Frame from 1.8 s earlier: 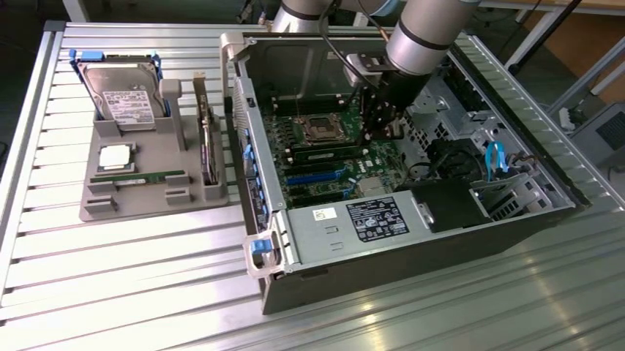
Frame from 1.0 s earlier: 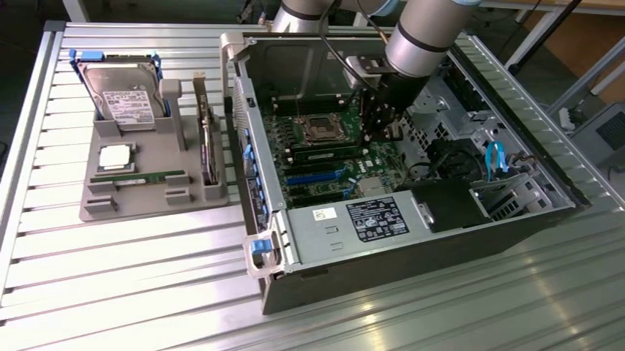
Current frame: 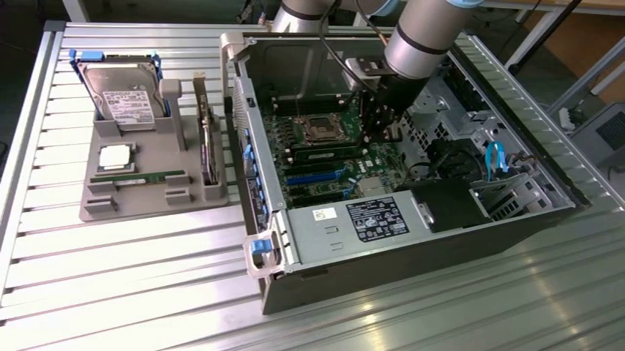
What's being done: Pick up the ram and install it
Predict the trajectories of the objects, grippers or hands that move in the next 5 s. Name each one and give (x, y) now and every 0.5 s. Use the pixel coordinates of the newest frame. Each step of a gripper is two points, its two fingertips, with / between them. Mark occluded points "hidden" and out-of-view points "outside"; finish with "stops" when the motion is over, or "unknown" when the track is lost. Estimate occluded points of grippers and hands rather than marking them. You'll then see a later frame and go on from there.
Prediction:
black gripper: (361, 145)/(365, 146) (361, 144)/(365, 145) (361, 142)/(365, 143) (361, 141)/(364, 142) (357, 140)/(361, 140) (338, 140)/(342, 141) (319, 140)/(323, 141) (312, 141)/(316, 142) stops

